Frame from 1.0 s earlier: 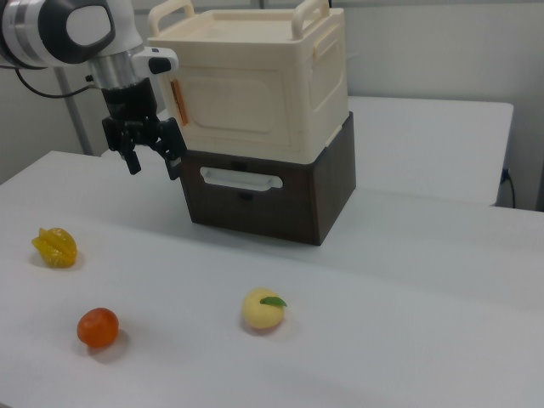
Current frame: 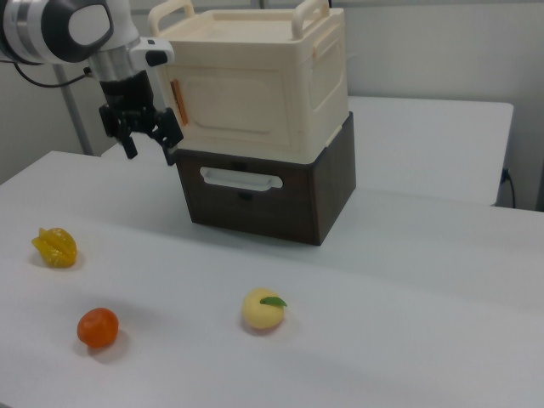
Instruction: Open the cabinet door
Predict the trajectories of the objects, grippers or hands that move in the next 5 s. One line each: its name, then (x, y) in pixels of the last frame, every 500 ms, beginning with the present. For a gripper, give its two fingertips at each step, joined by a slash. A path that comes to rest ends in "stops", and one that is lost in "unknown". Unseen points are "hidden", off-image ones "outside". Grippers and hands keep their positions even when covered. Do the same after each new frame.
gripper: (172, 163)/(136, 158) (180, 130)/(144, 127) (189, 106)/(154, 104) (194, 107)/(165, 107) (188, 102)/(175, 101) (183, 102)/(176, 102) (181, 102)/(176, 102) (174, 108)/(169, 108) (171, 118)/(152, 117) (159, 100)/(127, 97) (160, 60)/(127, 57)

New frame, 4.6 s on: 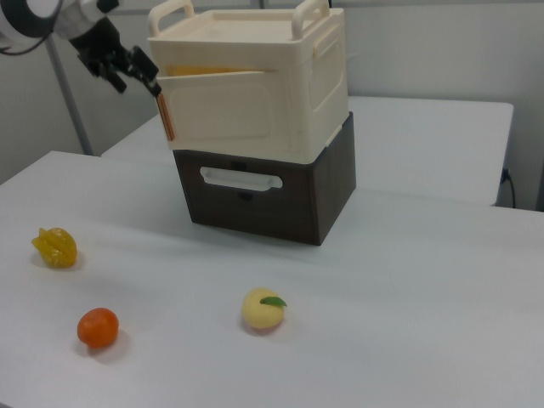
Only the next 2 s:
cream cabinet door with orange handle: (224, 111) (223, 113) (222, 115) (225, 123) (228, 131)
gripper: (158, 93)/(126, 90) (161, 59)/(128, 55) (168, 72)/(136, 68) (163, 89)/(131, 86) (156, 116)/(123, 115)

